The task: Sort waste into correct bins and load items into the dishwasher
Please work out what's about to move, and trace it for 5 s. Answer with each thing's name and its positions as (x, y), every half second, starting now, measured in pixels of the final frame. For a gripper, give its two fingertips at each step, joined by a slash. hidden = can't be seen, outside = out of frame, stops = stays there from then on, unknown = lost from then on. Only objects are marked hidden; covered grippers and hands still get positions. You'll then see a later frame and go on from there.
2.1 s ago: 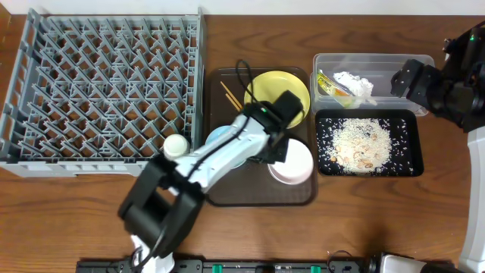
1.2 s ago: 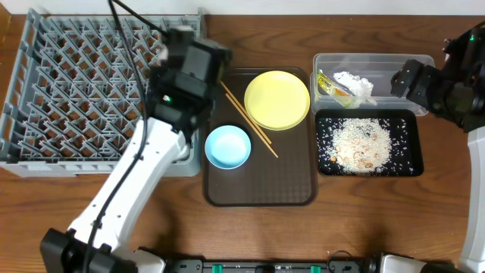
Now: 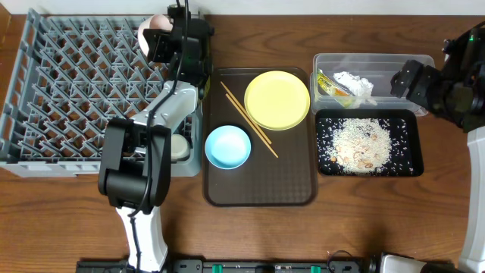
pink bowl: (155, 35) (155, 32) (155, 30) (152, 31) (153, 33) (155, 31) (155, 31) (155, 28) stops
left gripper: (144, 35)/(148, 32) (144, 29)/(148, 26) (144, 25)/(148, 22) (141, 24)/(145, 20) (142, 27)/(145, 22) (142, 28)/(145, 24) (142, 28)/(145, 24) (153, 39)/(155, 30) (161, 45)/(161, 31) (152, 35)/(157, 19) (139, 20)/(150, 11)

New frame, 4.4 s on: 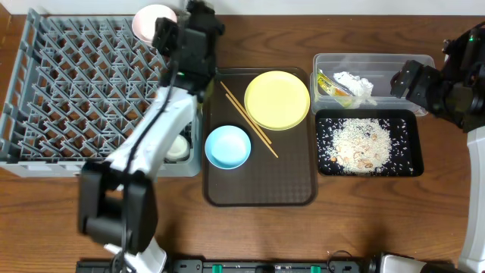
pink bowl: (155, 25) (155, 26) (156, 26) (156, 26) (156, 26) (157, 26) (158, 26) (144, 5) (149, 13) (155, 21) (153, 22)
left gripper: (155, 38)/(158, 20) (142, 23)/(151, 12) (138, 30)/(149, 23) (139, 39)/(148, 32) (139, 40)/(148, 34) (141, 40)/(150, 35) (142, 39)/(149, 36) (127, 20)/(134, 17) (136, 16)/(142, 13) (145, 11)/(149, 8) (143, 11)/(148, 7)

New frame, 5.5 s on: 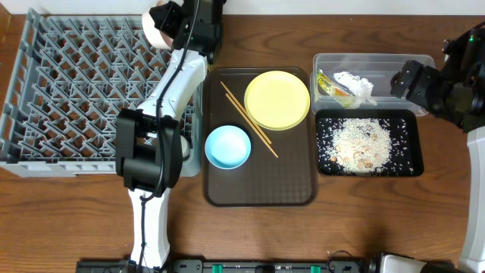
pink bowl: (158, 27) (146, 31) (148, 34) (161, 37) (166, 40) (176, 60) (178, 63) stops
left gripper: (149, 15)/(154, 11) (139, 17)/(143, 12) (142, 20)/(146, 15) (161, 25)/(165, 21) (165, 31)/(170, 26) (188, 43)/(192, 32) (202, 72)/(212, 67) (214, 102)/(231, 104) (217, 139)/(235, 139) (239, 142)/(257, 141) (247, 147)/(265, 147)

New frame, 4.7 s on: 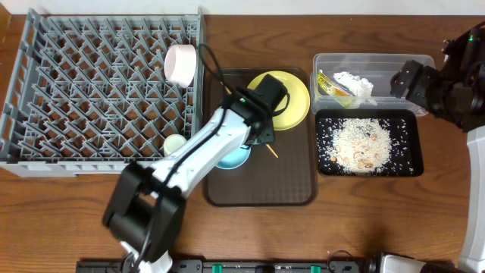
light blue bowl: (227, 147) (231, 147) (246, 146) (246, 146) (246, 146) (246, 146) (247, 146) (247, 153) hidden (146, 81) (150, 84)
left gripper: (247, 143)/(264, 142) (249, 149)/(267, 149) (260, 150)/(277, 150) (235, 127)/(253, 128) (226, 139)/(243, 141) (221, 148)/(237, 150) (225, 151)/(235, 154) (226, 152)/(233, 154) (198, 123)/(204, 125) (154, 93)/(158, 92) (137, 82)/(142, 78)

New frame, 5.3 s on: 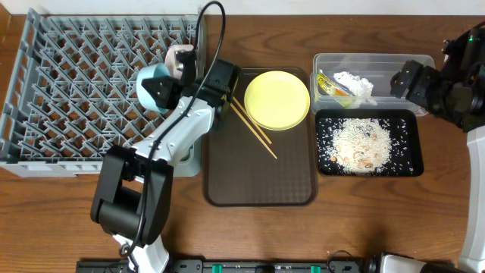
light blue bowl: (154, 88) (159, 90) (164, 94) (171, 104) (176, 112) hidden hidden hidden (177, 113) stops
yellow plate: (277, 100) (277, 100) (277, 100) (277, 100) (277, 100) (277, 100) (277, 100) (277, 101) (277, 101) (280, 101) (286, 104)
wooden chopstick: (250, 127) (250, 127) (250, 127) (250, 127) (250, 127) (250, 127) (245, 129) (239, 130) (232, 132) stops
left gripper: (141, 85)/(145, 81) (148, 89)/(152, 85) (155, 93)/(159, 89) (163, 98)/(168, 92) (175, 113)/(179, 102) (226, 93)/(241, 92) (241, 91)/(258, 92) (243, 95)/(260, 96) (245, 100)/(263, 100) (249, 103)/(264, 103) (255, 112)/(268, 112)

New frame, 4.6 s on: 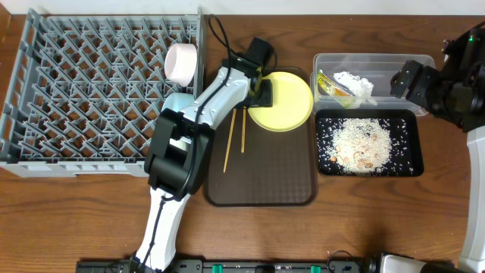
yellow plate: (280, 102) (287, 105) (288, 107) (267, 93) (241, 74) (184, 27) (140, 21) hidden (148, 59) hidden hidden
left gripper: (249, 104)/(264, 103) (256, 114)/(269, 114) (254, 113)/(264, 112) (239, 93)/(246, 91) (224, 83)/(230, 82) (180, 44)/(186, 44) (137, 40)/(142, 40) (126, 45)/(132, 45) (138, 49)/(145, 49) (141, 52)/(153, 52) (142, 53)/(159, 53)

